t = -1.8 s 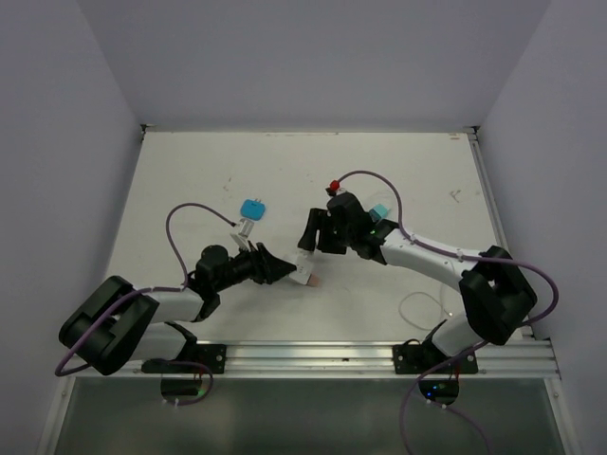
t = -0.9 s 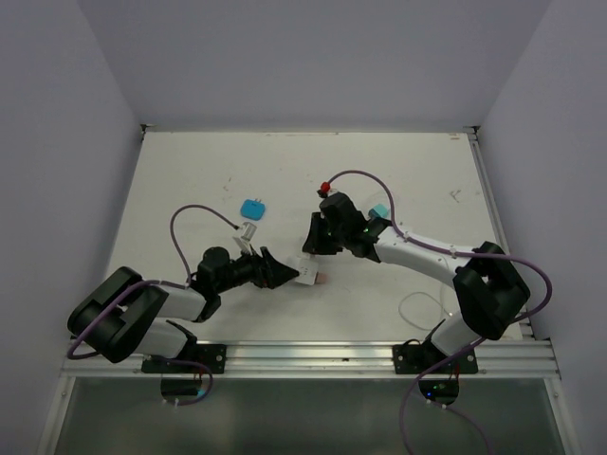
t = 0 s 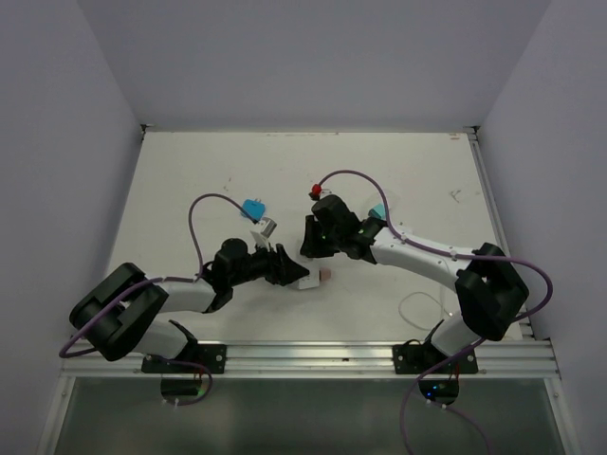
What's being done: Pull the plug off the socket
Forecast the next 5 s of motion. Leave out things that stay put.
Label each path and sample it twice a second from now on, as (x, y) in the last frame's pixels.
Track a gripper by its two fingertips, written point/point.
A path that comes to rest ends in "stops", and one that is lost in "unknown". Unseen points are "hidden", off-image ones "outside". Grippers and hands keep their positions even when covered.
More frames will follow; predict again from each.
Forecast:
white cube socket: (308, 276) (311, 272) (316, 275) (320, 290) (315, 292) (306, 289) (302, 287) (300, 266) stops
flat white plug adapter: (307, 251) (309, 247) (317, 228) (332, 186) (328, 190) (316, 208) (311, 215) stops
pink plug: (325, 275) (328, 270) (333, 272) (338, 287) (333, 289) (324, 284) (319, 282) (317, 265) (314, 266) (314, 270) (315, 271)
robot's left gripper: (297, 266)/(308, 271) (299, 264)/(310, 269) (308, 258)/(318, 263) (313, 281)/(323, 285) (298, 279)/(308, 281) (292, 278)/(302, 279) (290, 277)/(300, 277) (289, 257)/(300, 258) (285, 253)/(294, 254) (290, 259)/(295, 259) (292, 259)/(296, 258)
robot's right gripper: (303, 251)/(308, 250) (305, 246)/(310, 246) (313, 237)/(318, 237) (331, 179)/(336, 179) (323, 207)/(327, 208) (308, 209)/(321, 213) (324, 211)/(348, 214) (319, 259)/(341, 245) (321, 276)/(337, 254) (313, 280)/(324, 254) (310, 283)/(318, 261)

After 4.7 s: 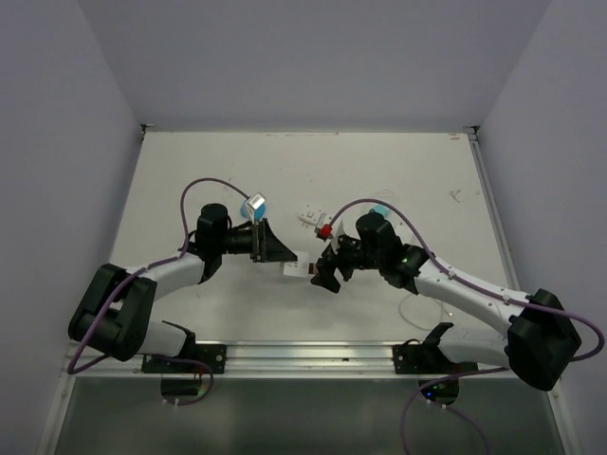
white cube socket: (296, 264) (297, 266) (296, 264) (298, 264) (296, 264) (295, 262) (290, 263) (288, 264) (289, 259) (264, 219) (266, 226)
pink plug: (315, 269) (316, 273) (313, 275) (315, 274) (311, 271) (309, 271) (305, 272) (301, 271) (301, 269) (312, 279) (326, 264)
robot's left gripper: (291, 257)/(296, 257) (292, 261)/(297, 259) (289, 262)/(297, 258) (271, 248)/(285, 240) (273, 265)/(287, 254) (271, 268)/(285, 253) (277, 270)/(291, 255) (278, 264)/(289, 252) (274, 258)/(284, 247) (249, 223)/(256, 209) (250, 230)/(261, 219)
robot's right gripper: (311, 281)/(321, 256) (310, 281)/(315, 267) (311, 280)/(314, 271) (313, 279)/(317, 271) (309, 276)/(314, 269) (306, 275)/(311, 269) (302, 276)/(308, 270) (298, 277)/(304, 271) (297, 275)/(303, 270) (307, 286)/(313, 280) (326, 267)/(334, 264)

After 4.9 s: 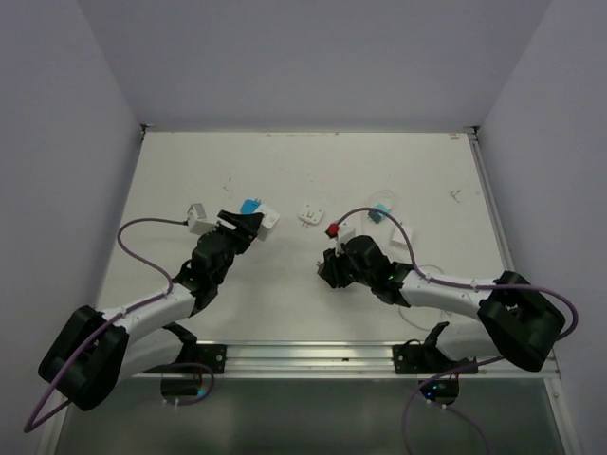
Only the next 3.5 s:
white cube socket: (266, 221) (272, 258) (277, 267) (279, 270) (286, 268) (293, 264) stops
pink plug: (324, 269) (335, 231) stops
robot's left gripper: (250, 226)/(259, 214) (256, 256)/(268, 247) (262, 264)/(274, 255) (267, 266)/(278, 258) (260, 258)/(280, 248) (218, 211)/(248, 204) (109, 191)/(151, 179) (75, 202)/(119, 186)
robot's right gripper: (321, 273)/(329, 268) (329, 232)/(337, 232) (327, 225)/(347, 230) (350, 218)/(378, 219) (388, 218)/(424, 217) (446, 210)/(490, 215) (499, 221)/(550, 230) (508, 227)/(562, 234)

